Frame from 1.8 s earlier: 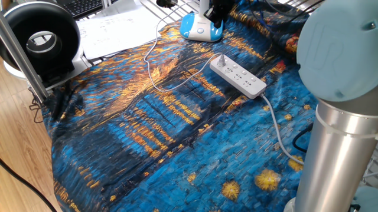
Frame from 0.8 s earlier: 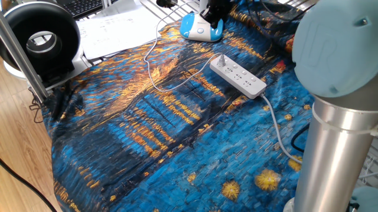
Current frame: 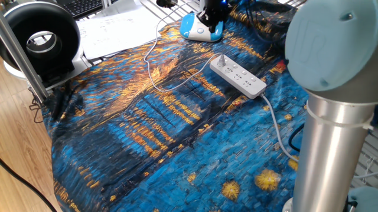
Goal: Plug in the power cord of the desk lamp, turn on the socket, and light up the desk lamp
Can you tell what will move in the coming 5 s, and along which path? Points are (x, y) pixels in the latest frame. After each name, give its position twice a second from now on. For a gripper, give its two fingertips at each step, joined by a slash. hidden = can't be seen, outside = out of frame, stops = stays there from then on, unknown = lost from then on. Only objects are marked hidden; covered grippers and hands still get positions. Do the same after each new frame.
gripper: (211, 32)/(211, 32) (205, 32)/(206, 32) (204, 30)/(204, 30) (202, 30)/(203, 30) (199, 30)/(199, 30) stops

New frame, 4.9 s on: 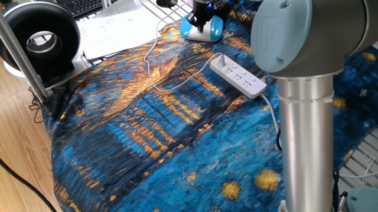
gripper: (200, 31)/(200, 30) (200, 32)/(200, 32) (201, 32)/(201, 32) (202, 31)/(202, 31) (202, 32)/(202, 32) (203, 32)/(203, 32) (204, 34)/(205, 34) (206, 38)/(206, 38) (207, 43)/(207, 43) (212, 42)/(213, 42) (213, 42)/(214, 41)

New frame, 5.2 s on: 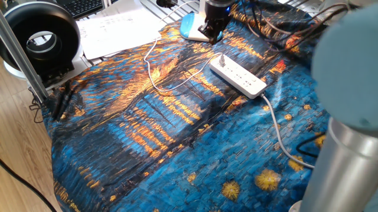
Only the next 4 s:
gripper: (212, 45)/(212, 44) (208, 46)/(209, 46) (208, 44)/(208, 44) (206, 50)/(206, 50) (208, 57)/(208, 57) (207, 58)/(208, 58) (210, 63)/(211, 63) (209, 66)/(210, 66) (207, 66)/(207, 66)

